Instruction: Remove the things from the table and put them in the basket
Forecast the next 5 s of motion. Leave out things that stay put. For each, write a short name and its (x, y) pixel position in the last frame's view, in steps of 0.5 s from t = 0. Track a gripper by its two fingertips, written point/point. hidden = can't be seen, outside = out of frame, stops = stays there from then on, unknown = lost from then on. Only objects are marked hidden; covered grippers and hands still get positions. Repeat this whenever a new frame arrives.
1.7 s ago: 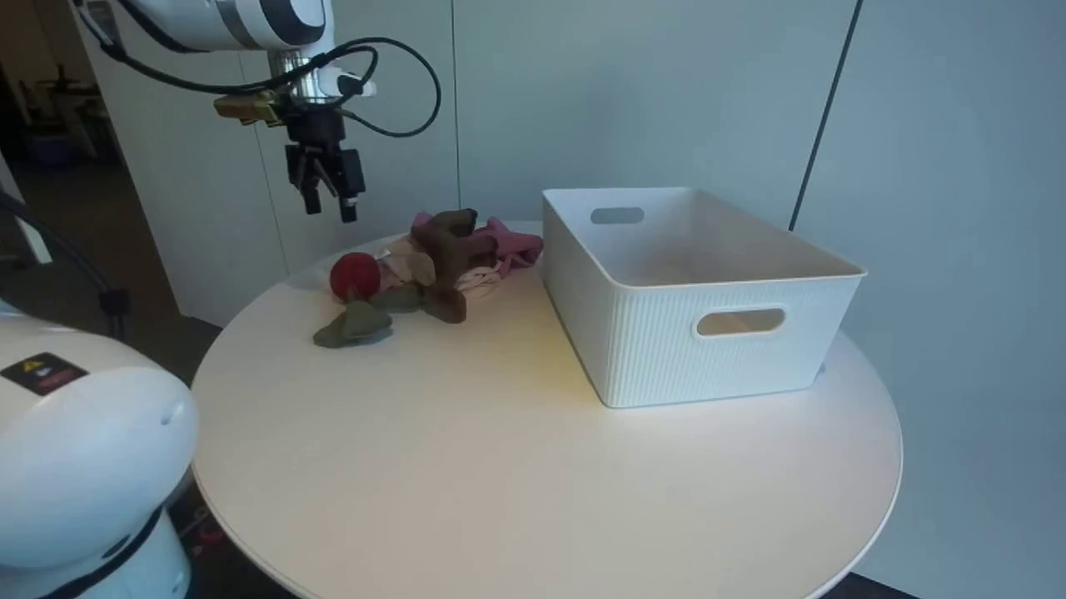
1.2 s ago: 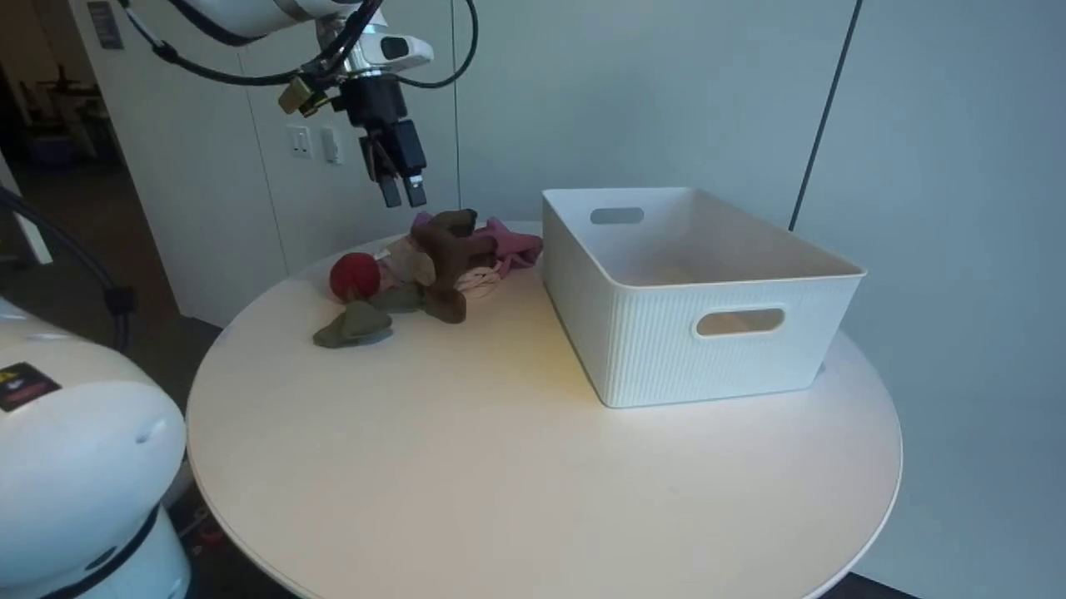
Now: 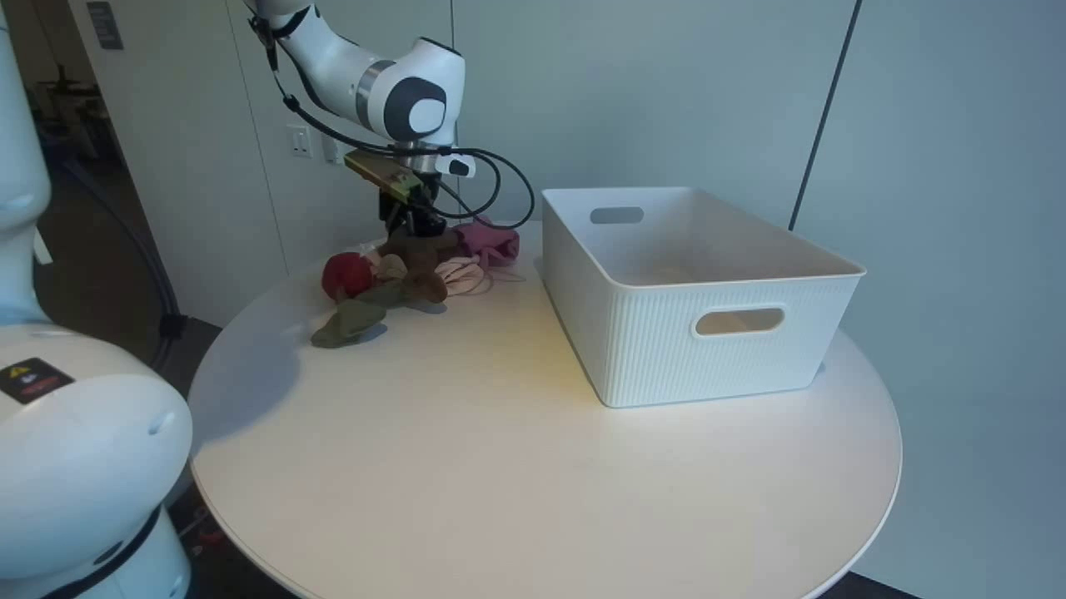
brown plush moose: (418, 265) (413, 255) (406, 195) (377, 112) (447, 97) (544, 82) (575, 104) (581, 176) (624, 233) (656, 271) (663, 281)
bright pink cloth: (481, 245) (478, 243) (472, 217) (456, 191) (516, 206) (581, 197) (578, 207) (560, 257) (552, 271) stops
gripper: (416, 262)/(393, 247) (405, 249)/(400, 246) (412, 184)/(408, 183) (393, 86)/(390, 87) (487, 77)/(485, 79) (584, 71)/(582, 73) (604, 53)/(601, 55) (608, 173)/(606, 173) (604, 182)/(598, 181) (536, 86)/(520, 93) (443, 147)/(422, 138)

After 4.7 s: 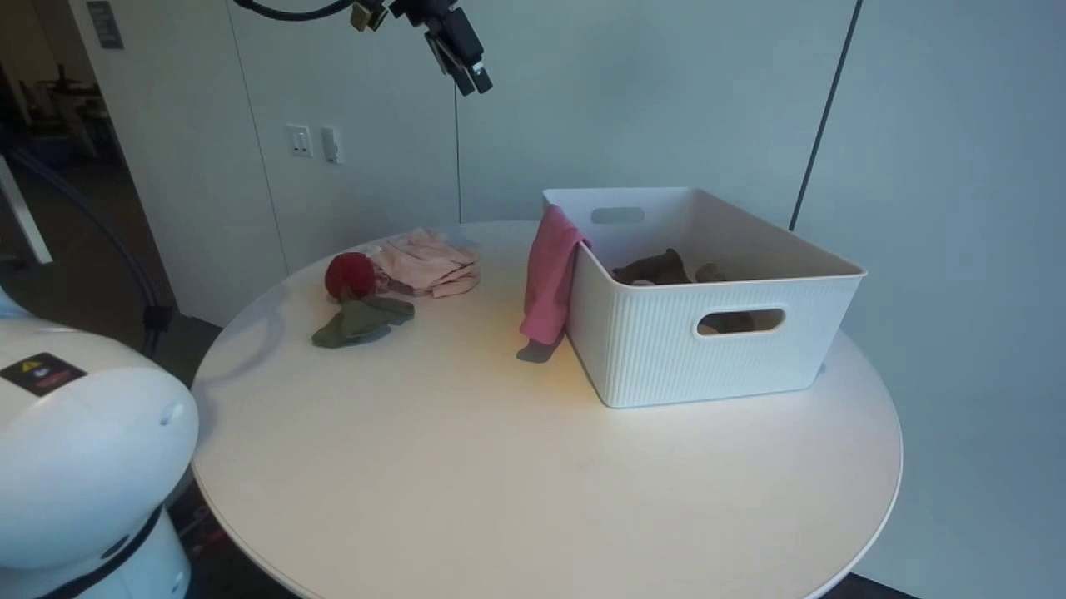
red plush radish with green leaves: (356, 301) (356, 301) (356, 301) (359, 300) (366, 295) (372, 291) (408, 261) (486, 195) (565, 129) (612, 124) (620, 183)
gripper: (487, 90)/(470, 93) (437, 178)/(415, 163) (393, 227)/(369, 203) (391, 261)/(372, 245) (365, 282)/(349, 276) (363, 286)/(358, 284) (385, 223)/(383, 223) (388, 93)/(389, 98) (540, 8)/(540, 15) (616, 93)/(616, 93) (622, 133)/(622, 129)

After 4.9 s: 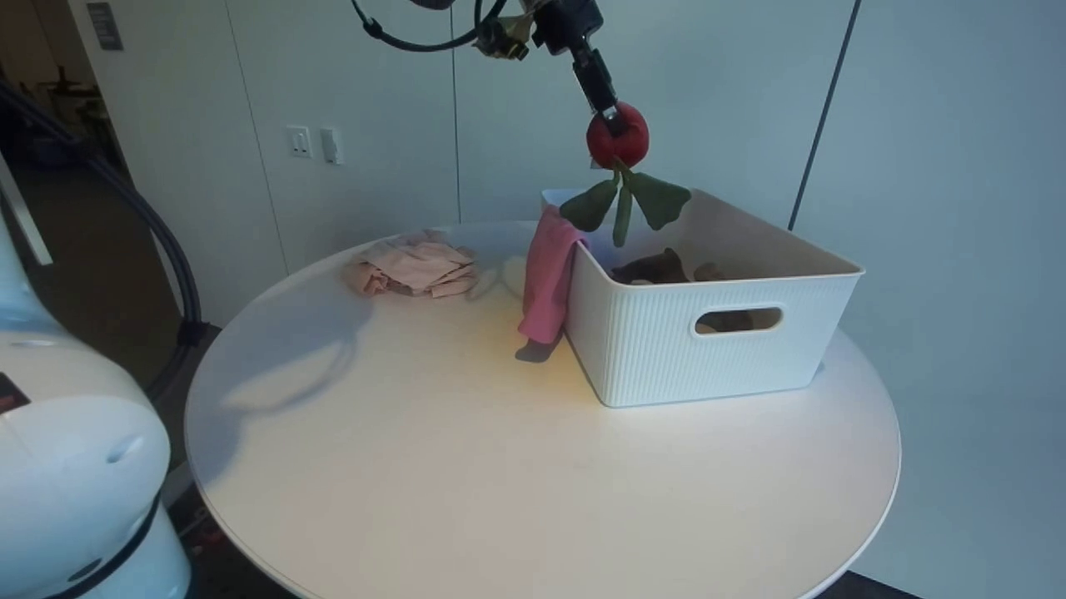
red plush radish with green leaves: (621, 173) (618, 209) (615, 245) (613, 270) (613, 270) (613, 270) (613, 270) (613, 270) (613, 270) (613, 270) hidden
pale peach cloth: (415, 266) (415, 266) (415, 266) (415, 266) (416, 267) (416, 268) (424, 255) (436, 235) (476, 185) (541, 106) (588, 141)
gripper: (623, 133)/(623, 131) (599, 87)/(596, 80) (481, 85)/(470, 74) (436, 171)/(422, 151) (396, 221)/(383, 204) (389, 273)/(378, 262) (392, 282)/(385, 274) (405, 246)/(403, 244) (419, 150)/(417, 150) (475, 41)/(475, 45) (575, 82)/(574, 84)

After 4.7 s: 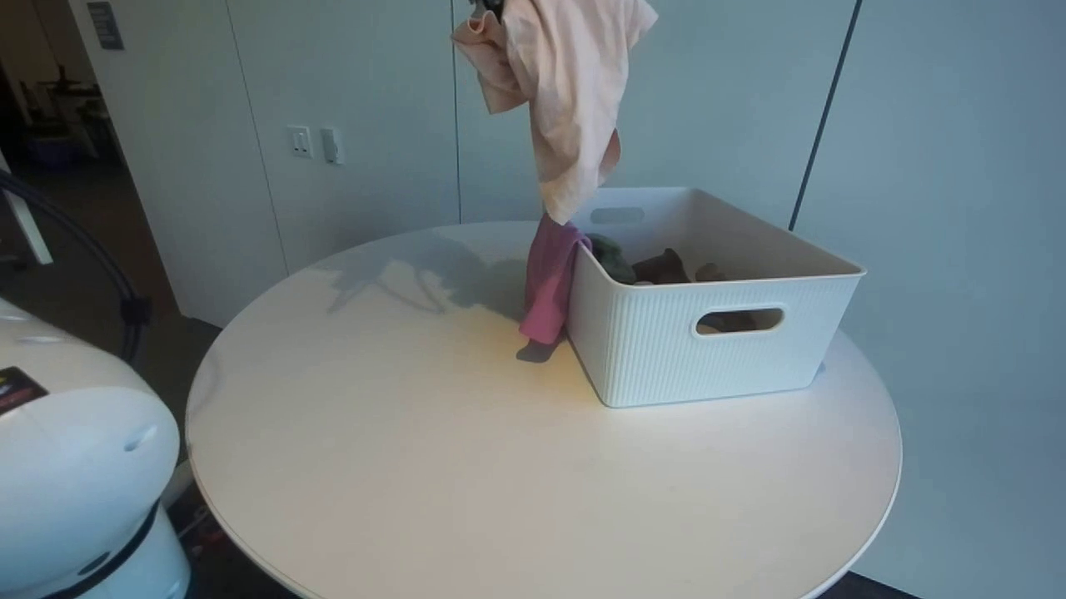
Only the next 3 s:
pale peach cloth: (563, 80) (600, 172) (633, 251) stops
gripper: (514, 28)/(513, 33) (588, 116)/(587, 118) (578, 161)/(572, 160) (469, 124)/(463, 116) (438, 179)/(442, 176) (456, 247)/(474, 250) (459, 253)/(485, 258)

